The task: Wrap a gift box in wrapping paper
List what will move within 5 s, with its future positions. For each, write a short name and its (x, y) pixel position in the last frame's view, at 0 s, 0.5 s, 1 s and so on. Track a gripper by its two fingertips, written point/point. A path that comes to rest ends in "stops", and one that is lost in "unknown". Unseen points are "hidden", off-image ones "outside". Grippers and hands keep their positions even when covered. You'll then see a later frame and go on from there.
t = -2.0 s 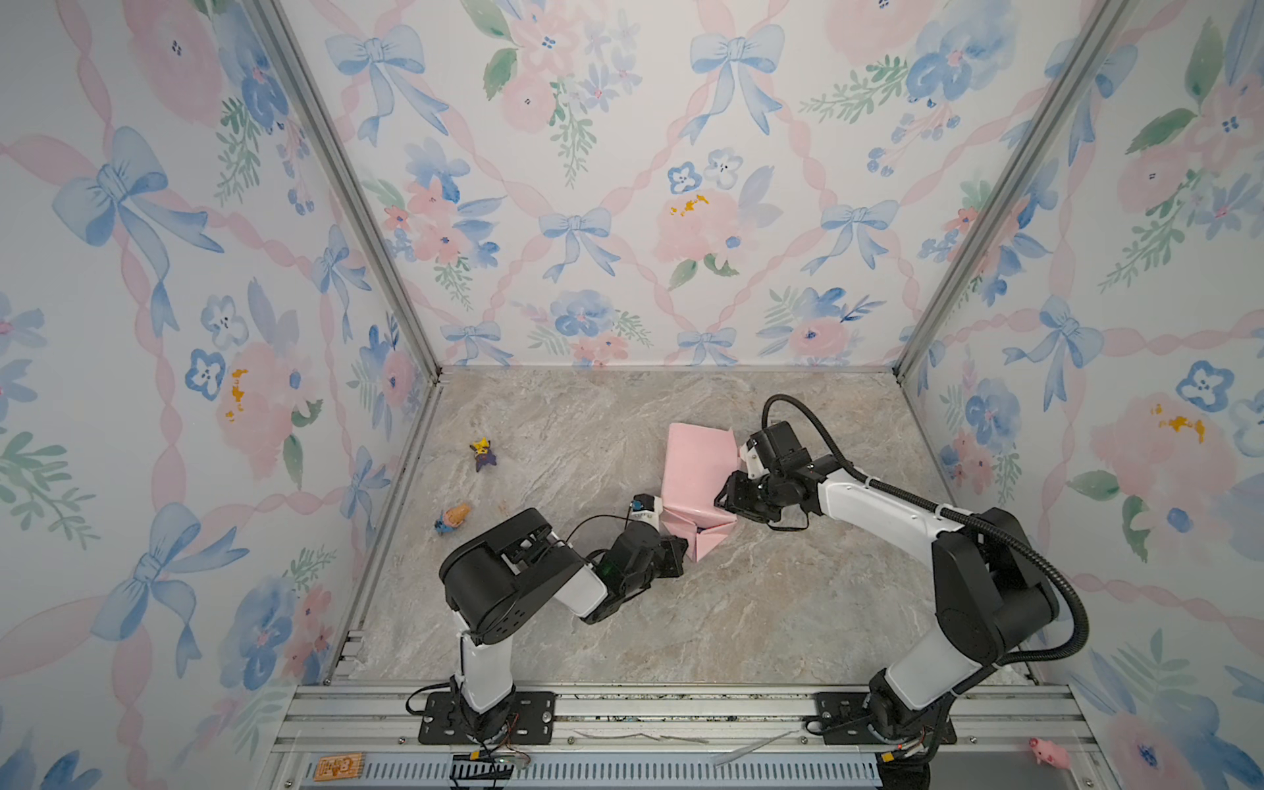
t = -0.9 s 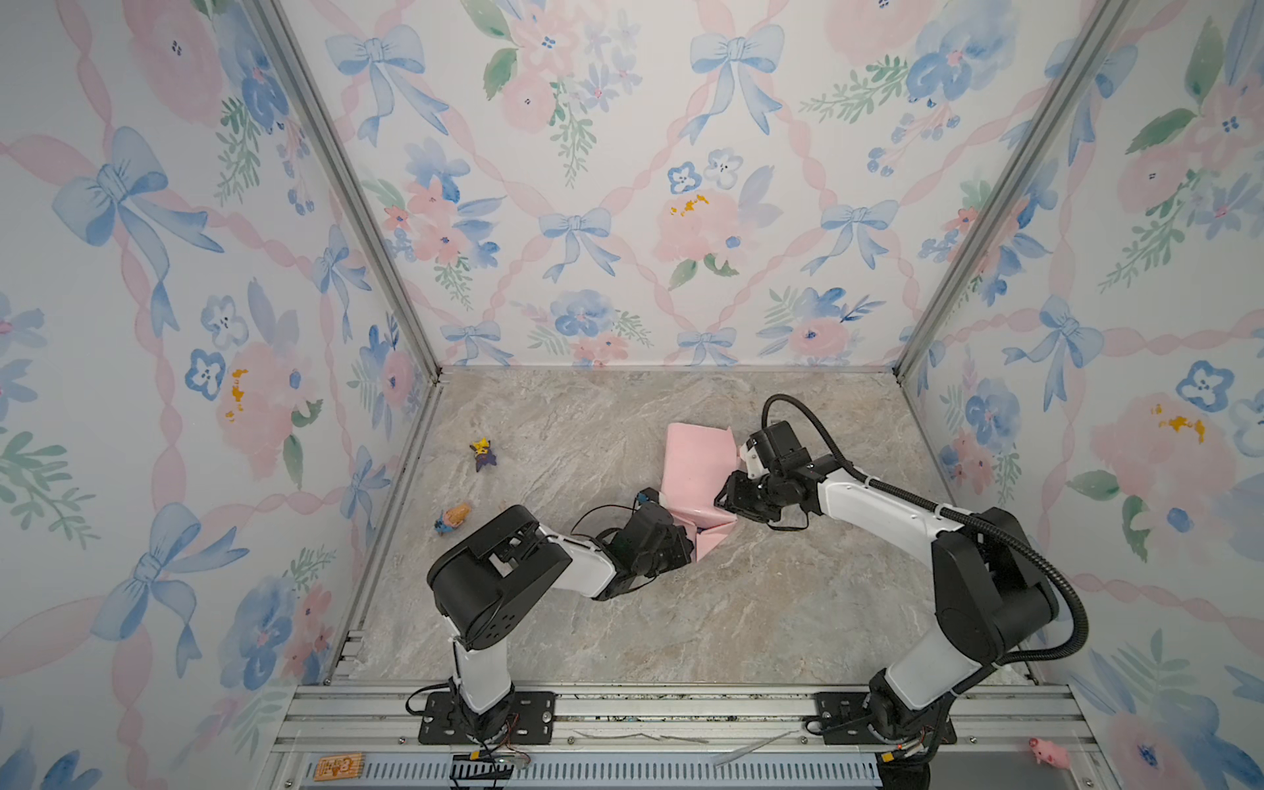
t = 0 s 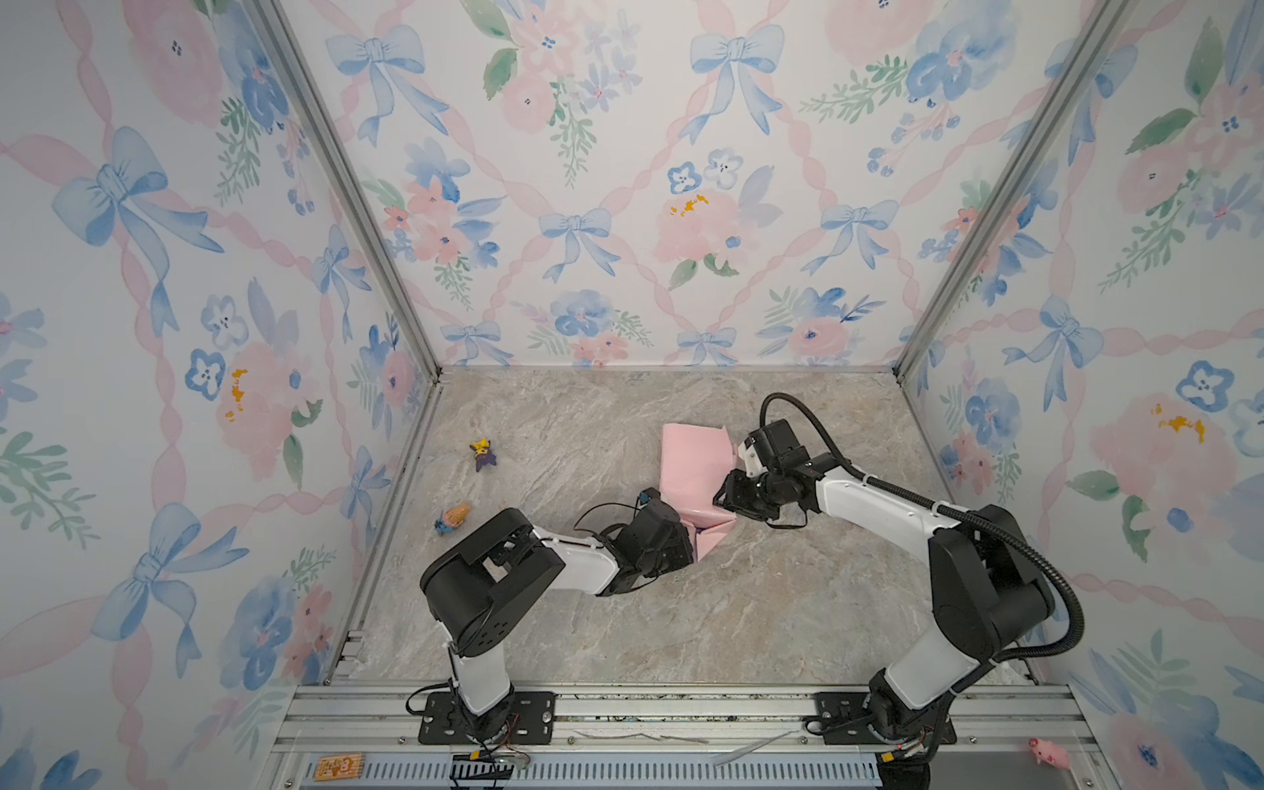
gift box in pink wrapping paper: (697, 484) (697, 484) (697, 484) (697, 484) (693, 486) (673, 500) stops
robot's left gripper: (692, 550)/(692, 549) (698, 548)/(701, 547) (672, 523)/(690, 522) (649, 495)/(668, 492) (664, 501)/(680, 499) (658, 526)/(682, 527) (681, 496)/(708, 533) (687, 497)/(703, 542) (692, 504)/(706, 551) (687, 506)/(698, 536) (687, 506)/(699, 534)
robot's right gripper: (714, 502)/(730, 508) (712, 501)/(731, 508) (709, 496)/(735, 504) (716, 485)/(740, 494) (710, 488)/(728, 494) (694, 481)/(717, 487) (738, 480)/(759, 490) (741, 520)/(761, 534) (740, 526)/(760, 542) (735, 535)/(755, 554) (720, 542)/(738, 563)

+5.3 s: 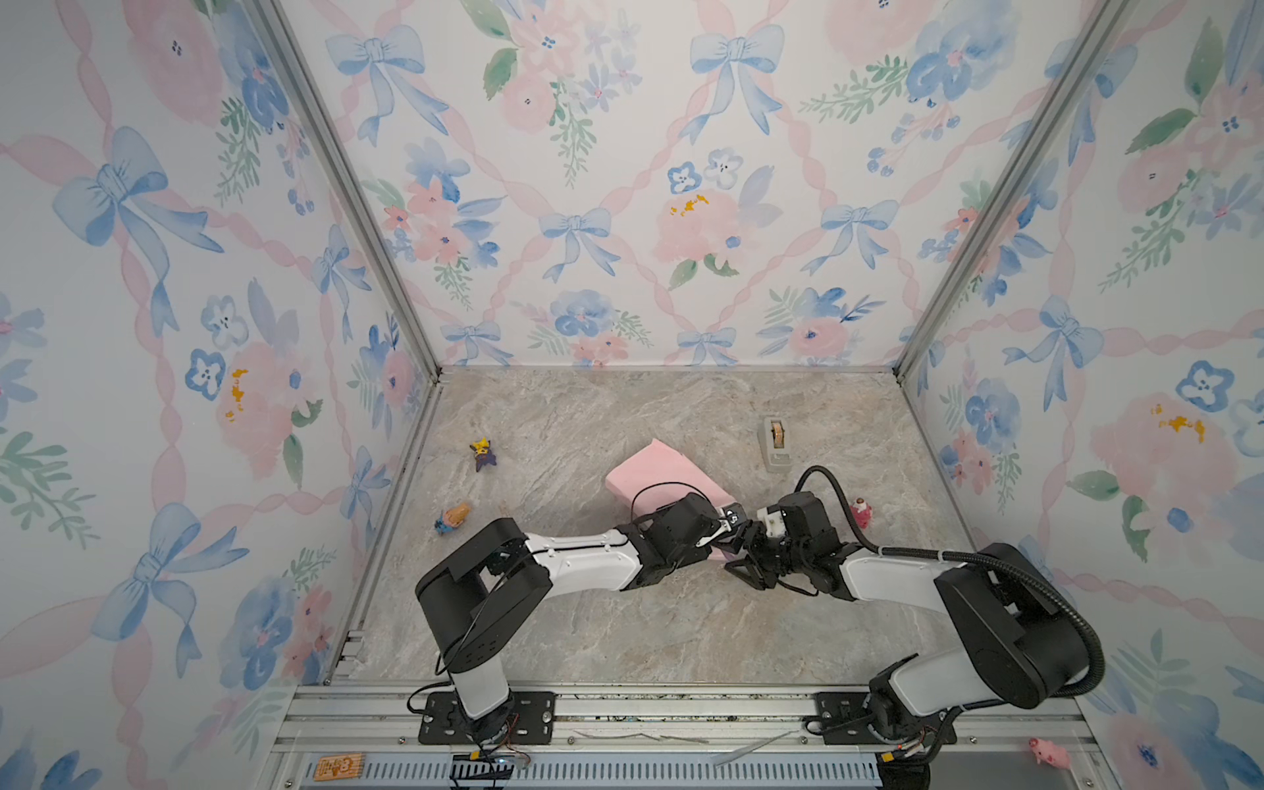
robot's right gripper: (711, 543)/(726, 567) (711, 531)/(721, 555) (712, 529)/(721, 552) (723, 531)/(740, 553) (720, 536)/(738, 555) (714, 544)/(730, 571) (713, 532)/(724, 559) (715, 523)/(726, 548) (719, 514)/(731, 538) (718, 521)/(728, 538) (717, 537)/(728, 553)

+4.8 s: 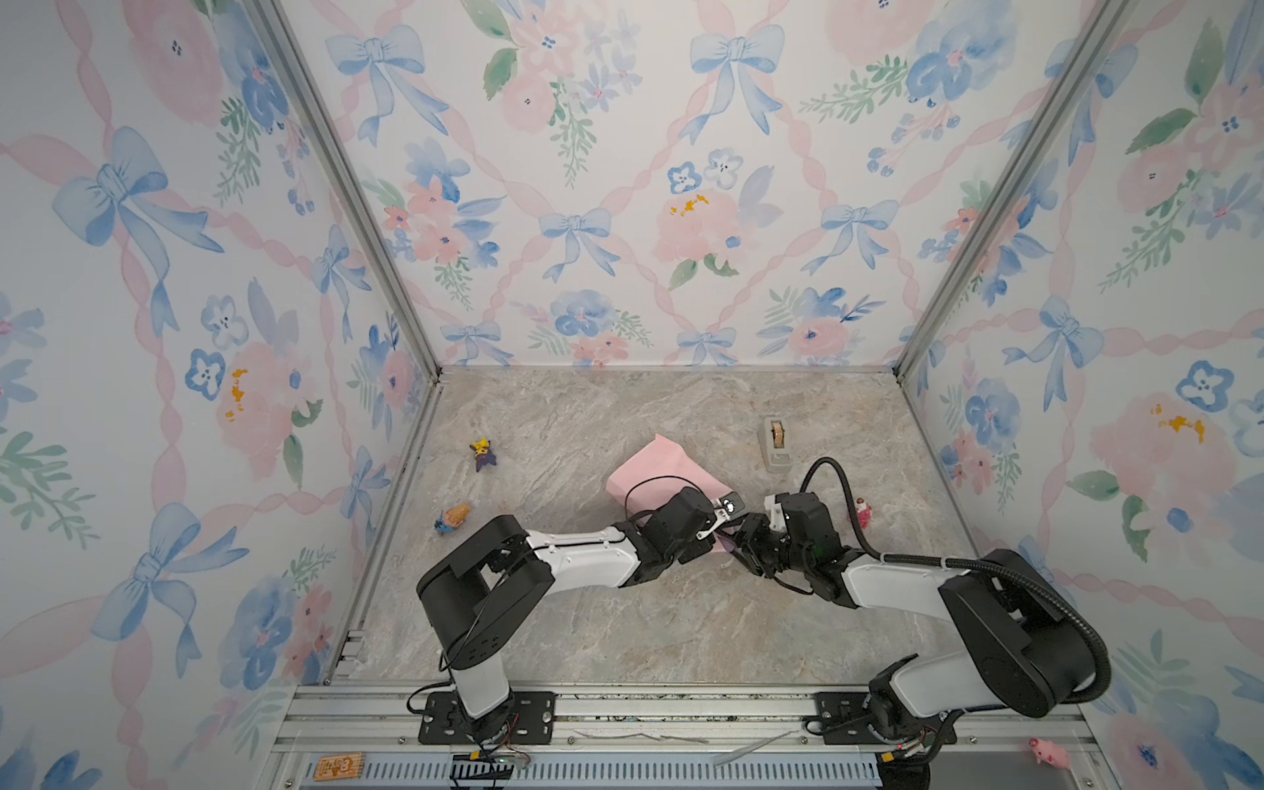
robot's left gripper: (693, 503)/(706, 526) (693, 503)/(706, 526) (693, 503)/(706, 525) (693, 503)/(706, 525) (692, 499)/(708, 528) (700, 482)/(720, 529) (705, 500)/(714, 550) (694, 507)/(705, 554) (690, 504)/(706, 542) (688, 504)/(707, 533) (685, 504)/(705, 527)
robot's right gripper: (717, 528)/(727, 546) (716, 543)/(725, 555) (712, 535)/(720, 546) (716, 532)/(724, 542) (721, 536)/(722, 538) (718, 529)/(719, 530) (717, 529)/(718, 530) (716, 526)/(716, 527) (715, 522)/(716, 524) (712, 516)/(717, 527) (740, 511)/(751, 526)

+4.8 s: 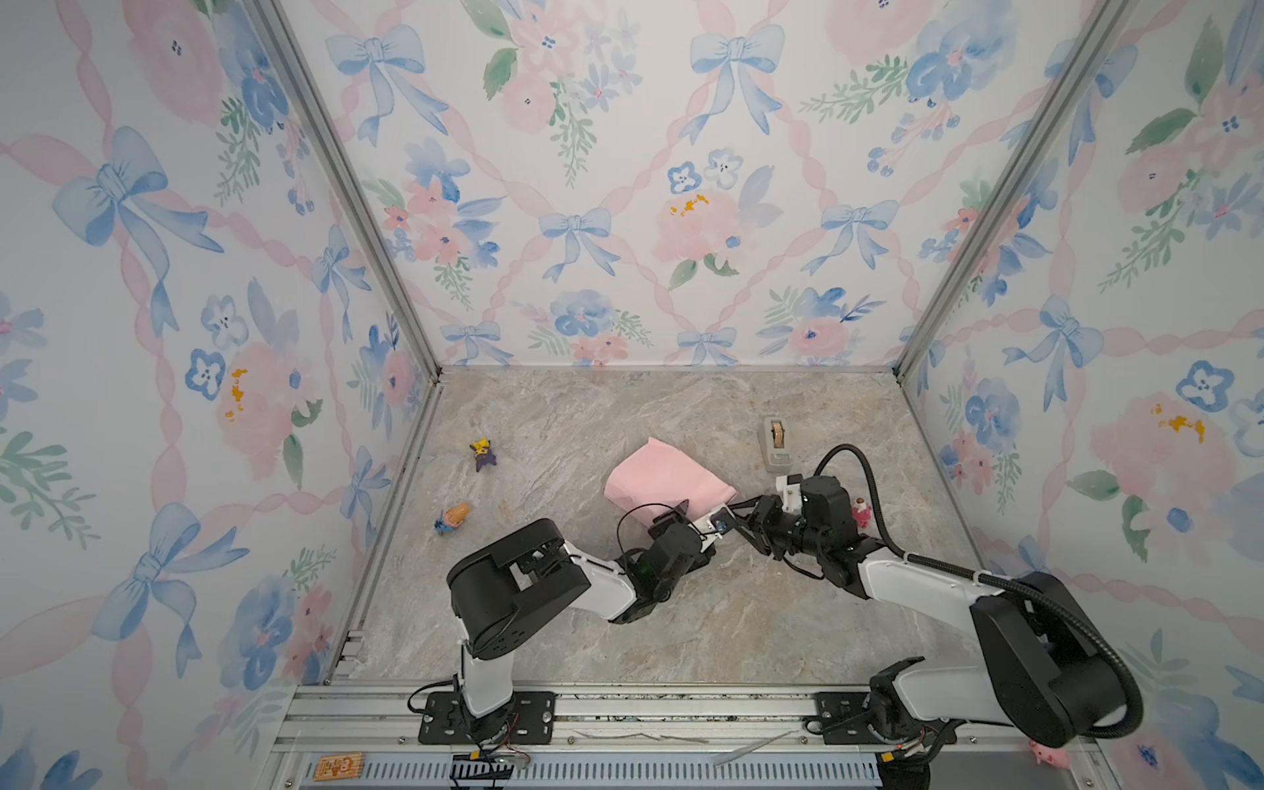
robot's right gripper: (727, 509)/(734, 523) (751, 494)/(765, 507) (794, 452)/(808, 461) (783, 438)/(794, 444) (779, 439)/(787, 444) stops

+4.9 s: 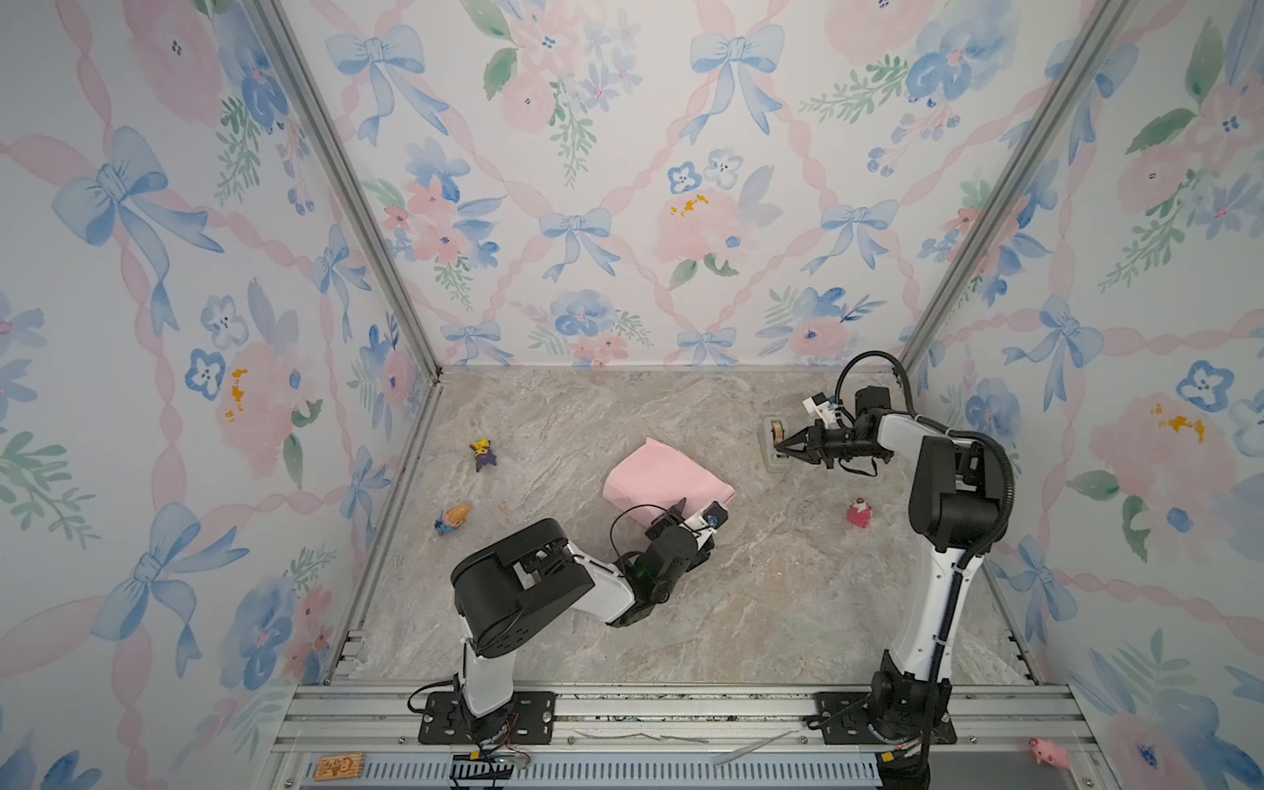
piece of clear tape: (780, 448) (782, 452) (784, 468) (784, 475) (786, 478) (786, 481) (789, 487) (766, 492) (724, 501) (715, 514) (712, 520)
robot's right gripper: (777, 447)/(778, 448) (781, 451)/(782, 451) (784, 470)/(784, 471) (783, 480)/(783, 481) (784, 487)/(784, 487) (786, 487)/(786, 487) (788, 493)/(789, 493) (777, 466)/(777, 466) (724, 504)/(724, 504) (716, 522)/(716, 522) (713, 526)/(713, 526)

